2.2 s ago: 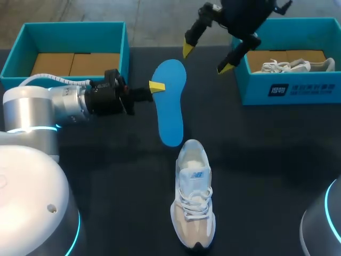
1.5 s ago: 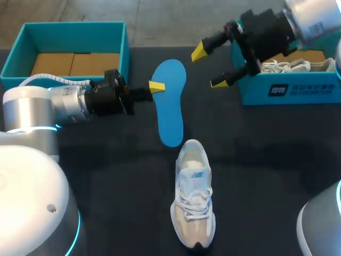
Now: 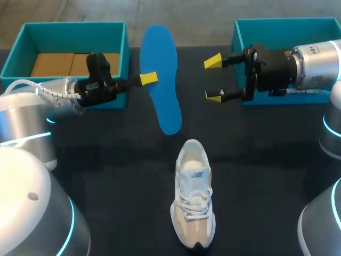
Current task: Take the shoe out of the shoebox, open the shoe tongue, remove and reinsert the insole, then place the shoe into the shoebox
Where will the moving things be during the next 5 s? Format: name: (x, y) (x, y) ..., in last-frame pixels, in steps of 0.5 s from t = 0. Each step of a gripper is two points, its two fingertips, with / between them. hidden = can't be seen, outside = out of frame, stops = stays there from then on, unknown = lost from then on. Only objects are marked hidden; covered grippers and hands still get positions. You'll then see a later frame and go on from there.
black and blue insole: (161, 77) (162, 76) (158, 75) (159, 75) (162, 77) (165, 78) (168, 79) (172, 80) (177, 79) (181, 78) (184, 79)
robot's left gripper: (157, 75)/(156, 75) (159, 79)/(159, 80) (152, 77)/(152, 79) (155, 77)/(156, 79) (158, 76)/(158, 78) (159, 78)/(159, 79) (164, 80)/(164, 81) (167, 81)/(167, 82) (175, 79)/(175, 80) (178, 79)/(178, 80) (178, 79)/(178, 80)
robot's right gripper: (205, 67)/(206, 94) (205, 67)/(206, 94) (204, 67)/(206, 94) (204, 67)/(206, 93) (205, 67)/(206, 94) (204, 67)/(205, 94) (204, 67)/(205, 93) (192, 72)/(197, 95) (184, 78)/(188, 96) (183, 83)/(185, 95) (185, 87)/(187, 97)

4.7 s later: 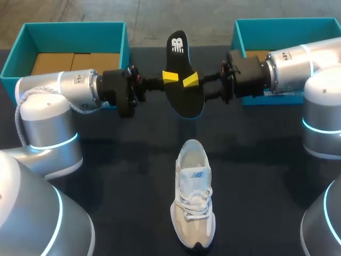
black and blue insole: (183, 78) (185, 79) (185, 79) (184, 82) (187, 85) (189, 87) (192, 89) (197, 91) (198, 99) (197, 102) (192, 106)
robot's left gripper: (178, 78)/(178, 79) (179, 79)/(179, 80) (179, 79)/(179, 80) (178, 78)/(179, 84) (162, 77)/(161, 97) (151, 82)/(147, 104) (154, 87)/(147, 111) (152, 101)/(138, 128) (152, 105)/(137, 132) (153, 111)/(139, 139) (156, 119)/(140, 143)
robot's right gripper: (184, 85)/(186, 96) (185, 87)/(187, 97) (186, 90)/(187, 94) (185, 92)/(185, 93) (189, 95)/(189, 96) (190, 100)/(191, 101) (193, 100)/(193, 101) (201, 108)/(201, 108) (200, 116)/(201, 116) (199, 121)/(200, 121) (196, 131)/(196, 131)

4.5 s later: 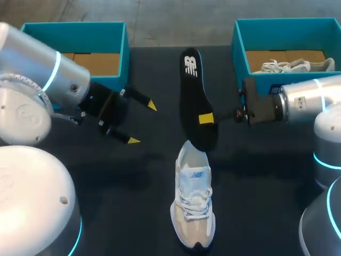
black and blue insole: (197, 102) (192, 106) (189, 110) (187, 112) (186, 115) (189, 117) (192, 119) (190, 120) (191, 121) (192, 125) (193, 131)
robot's left gripper: (153, 111)/(139, 139) (156, 119)/(140, 143) (159, 119)/(145, 142) (158, 131)/(147, 155) (160, 134)/(149, 157) (161, 136)/(150, 159) (164, 142)/(153, 165) stops
robot's right gripper: (199, 121)/(200, 121) (196, 131)/(196, 131) (193, 128)/(193, 128) (188, 135)/(188, 135) (186, 138)/(187, 137) (192, 140)/(192, 140) (192, 141)/(192, 141) (189, 140)/(189, 140) (190, 142)/(190, 141) (192, 145)/(192, 145) (193, 151)/(193, 150)

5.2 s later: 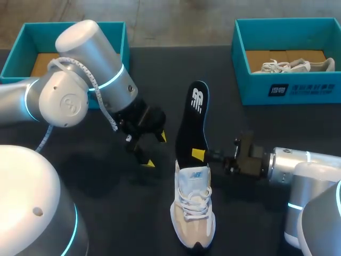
black and blue insole: (193, 133) (193, 137) (193, 141) (193, 145) (192, 149) (191, 147) (192, 144) (193, 145) (192, 145) (191, 147) (193, 153)
robot's right gripper: (192, 152)/(192, 152) (192, 157)/(192, 157) (192, 162)/(193, 162) (191, 168)/(191, 168) (190, 172)/(190, 171) (188, 170)/(189, 168) (187, 166)/(189, 163) (187, 162)/(190, 157) (188, 156)/(189, 154) (188, 158)/(188, 157) (189, 165)/(189, 164)

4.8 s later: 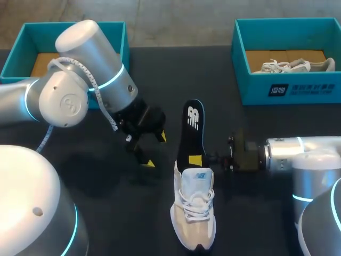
black and blue insole: (192, 149) (193, 157) (193, 157) (192, 157) (193, 160) (193, 166) (193, 168) (193, 169) (194, 174) (196, 179) (196, 178)
robot's right gripper: (189, 160)/(189, 160) (189, 170)/(190, 170) (186, 169)/(187, 165) (183, 162)/(185, 156) (184, 156)/(185, 155) (187, 166)/(187, 165) (185, 167)/(185, 165) (183, 159)/(184, 156) (186, 162)/(186, 161) (187, 168)/(187, 168) (187, 162)/(188, 158)

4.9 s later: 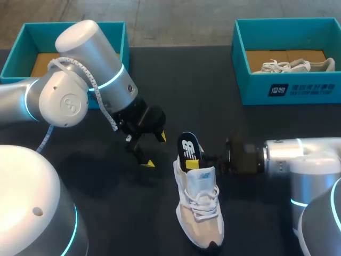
black and blue insole: (196, 178) (196, 178) (196, 180) (196, 182) (196, 183) (197, 186) (198, 190) (198, 189) (200, 190) (202, 194) (203, 193)
robot's right gripper: (186, 165)/(188, 160) (188, 160)/(189, 157) (189, 158)/(189, 158) (191, 166)/(191, 165) (189, 164)/(190, 161) (192, 158)/(192, 157) (193, 165)/(193, 165) (190, 163)/(192, 160) (185, 156)/(185, 155) (188, 164)/(188, 164) (187, 166)/(187, 165)

